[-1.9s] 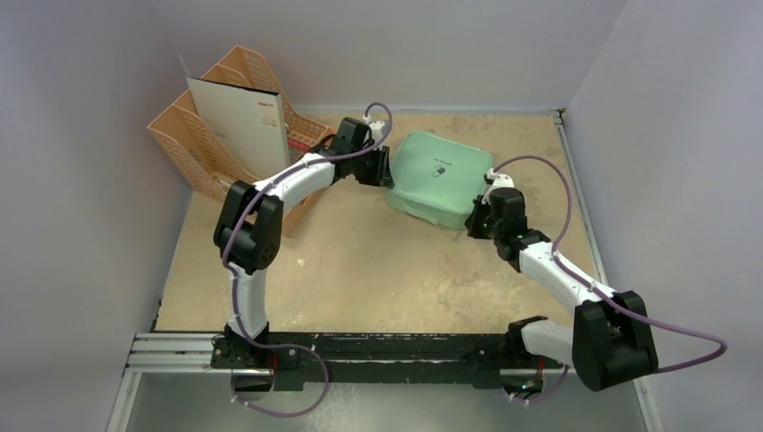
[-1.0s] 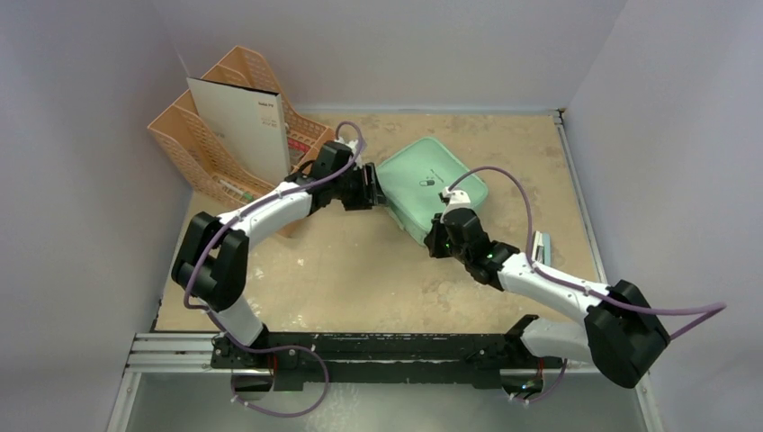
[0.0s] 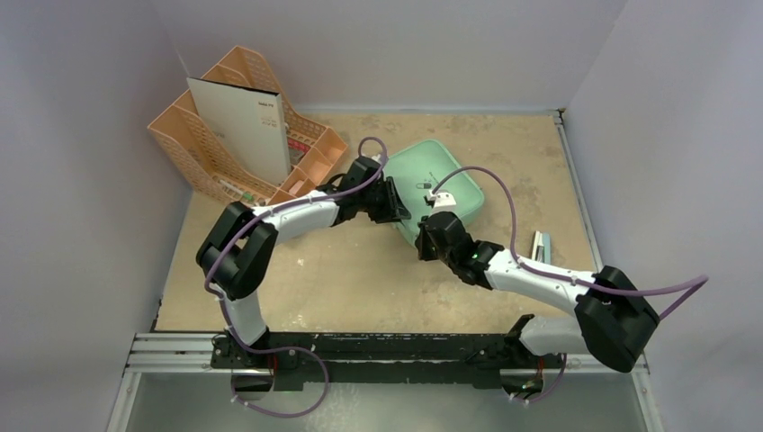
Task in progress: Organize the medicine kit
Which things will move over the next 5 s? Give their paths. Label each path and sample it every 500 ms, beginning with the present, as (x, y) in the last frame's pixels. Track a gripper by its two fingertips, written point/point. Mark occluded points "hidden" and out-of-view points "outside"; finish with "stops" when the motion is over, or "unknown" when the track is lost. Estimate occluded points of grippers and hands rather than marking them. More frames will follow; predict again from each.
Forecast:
mint green zippered medicine case: (432, 192) (435, 189) (434, 186) (434, 183) (433, 178) (428, 178) (418, 190) (413, 195) (414, 194) stops
robot's left gripper: (402, 217)/(407, 215) (404, 215)/(409, 214) (404, 213)/(409, 212) (407, 211)/(412, 211) (380, 225)/(383, 226) (380, 206)/(393, 206) (379, 215)/(397, 211) (376, 228)/(392, 223) (384, 226)/(390, 225) stops
robot's right gripper: (418, 241)/(418, 241) (429, 237)/(429, 237) (435, 233)/(435, 233) (444, 226)/(444, 226) (468, 213)/(468, 213) (452, 217)/(452, 217) (414, 239)/(414, 239) (399, 242)/(399, 242) (404, 242)/(404, 242) (415, 237)/(415, 237) (418, 235)/(418, 235)

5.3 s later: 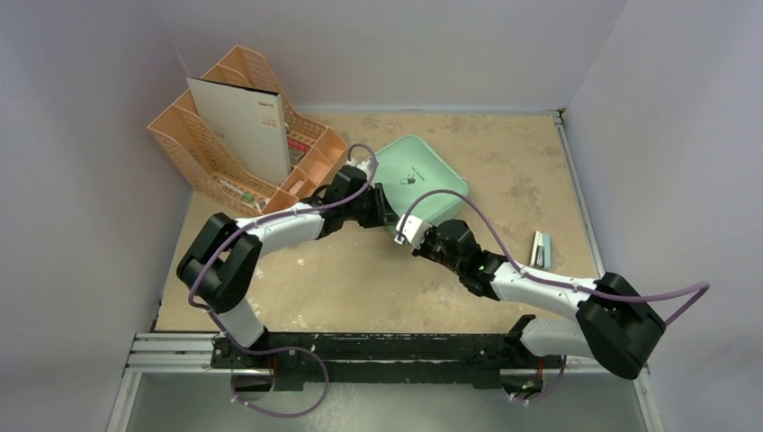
mint green zippered medicine case: (417, 189) (417, 187) (416, 187) (428, 184) (418, 186) (412, 188) (410, 189) (410, 189) (412, 188) (418, 183) (437, 186)
robot's left gripper: (390, 222)/(395, 221) (389, 220)/(394, 219) (386, 218)/(390, 217) (378, 192)/(386, 192) (365, 198)/(379, 195) (376, 216)/(389, 211) (384, 220)/(392, 216) (382, 220)/(389, 217) (382, 219)/(389, 216) (374, 214)/(389, 211) (378, 190)/(393, 189)
robot's right gripper: (421, 231)/(421, 231) (444, 221)/(444, 221) (466, 213)/(466, 213) (467, 219)/(467, 219) (435, 229)/(435, 229) (400, 232)/(400, 232) (401, 233)/(401, 233) (410, 236)/(410, 236) (426, 231)/(426, 231) (450, 215)/(450, 215) (489, 209)/(489, 209)

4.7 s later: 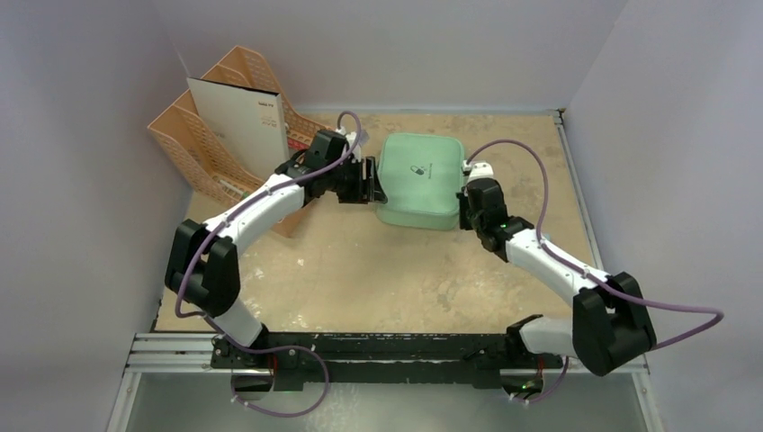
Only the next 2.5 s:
mint green zippered medicine case: (421, 180) (441, 187) stops
robot's left gripper: (370, 200)/(386, 200) (386, 189)/(400, 188) (370, 179)/(393, 182) (334, 175)/(362, 182) (307, 207)/(337, 213) (309, 211)/(339, 214)
robot's right gripper: (465, 211)/(465, 211) (499, 205)/(499, 205) (479, 180)/(505, 182) (462, 194)/(496, 191) (462, 211)/(494, 209) (464, 216)/(495, 215)

